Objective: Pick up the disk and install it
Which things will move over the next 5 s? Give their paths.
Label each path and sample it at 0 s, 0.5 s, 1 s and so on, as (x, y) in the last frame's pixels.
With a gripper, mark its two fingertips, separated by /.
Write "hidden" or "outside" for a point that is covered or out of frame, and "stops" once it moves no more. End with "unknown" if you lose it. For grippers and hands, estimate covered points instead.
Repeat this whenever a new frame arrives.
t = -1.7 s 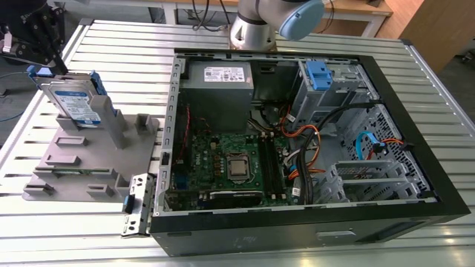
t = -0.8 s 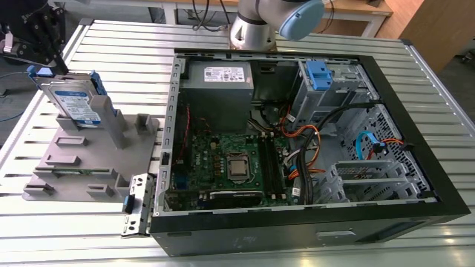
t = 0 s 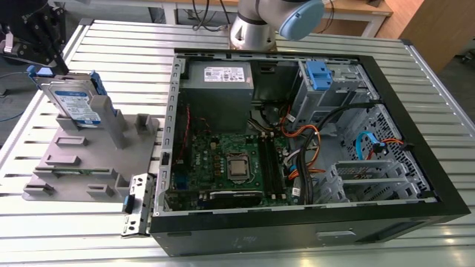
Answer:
black robot gripper: (62, 76)/(68, 73) (62, 76)/(68, 73) (62, 76)/(68, 73) (63, 76)/(69, 72) (63, 77)/(69, 71) (63, 78)/(69, 70) (63, 79)/(70, 69) (62, 80)/(71, 67) (61, 82)/(72, 65) stops

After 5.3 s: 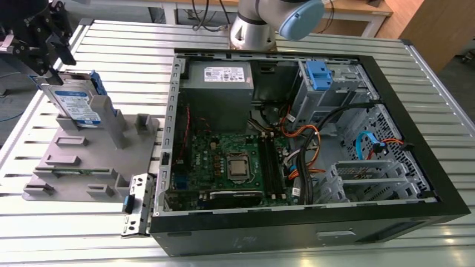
black robot gripper: (61, 85)/(74, 64) (61, 85)/(74, 64) (61, 85)/(74, 65) (61, 85)/(74, 65) (61, 85)/(74, 65) (62, 87)/(75, 67) (64, 90)/(76, 70) (66, 92)/(78, 73) (67, 94)/(79, 75) stops

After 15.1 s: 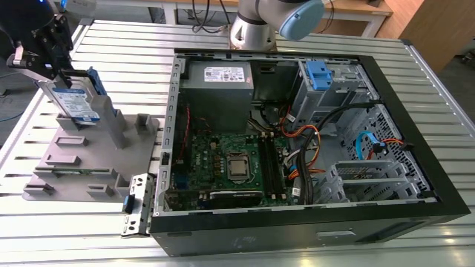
hard disk in blue caddy: (74, 96) (73, 94) (73, 93) (72, 92) (71, 91) (71, 90) (71, 90) (70, 89) stops
black robot gripper: (69, 88)/(73, 76) (68, 86)/(73, 75) (67, 85)/(72, 74) (66, 83)/(71, 72) (65, 82)/(70, 71) (65, 81)/(70, 70) (65, 81)/(69, 70) (64, 80)/(69, 69) (64, 80)/(68, 69) stops

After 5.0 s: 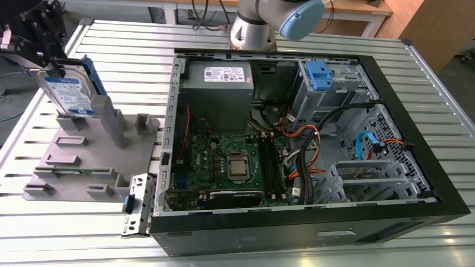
hard disk in blue caddy: (68, 86) (68, 85) (67, 85) (67, 85) (66, 83) (66, 83) (65, 81) (63, 79) (62, 77) (60, 74) (59, 72)
black robot gripper: (62, 76)/(67, 65) (61, 75)/(66, 64) (61, 75)/(65, 64) (61, 75)/(65, 64) (60, 74)/(65, 63) (60, 73)/(64, 62) (59, 72)/(63, 60) (57, 69)/(61, 58) (55, 66)/(59, 55) (53, 63)/(58, 52) (52, 60)/(56, 49)

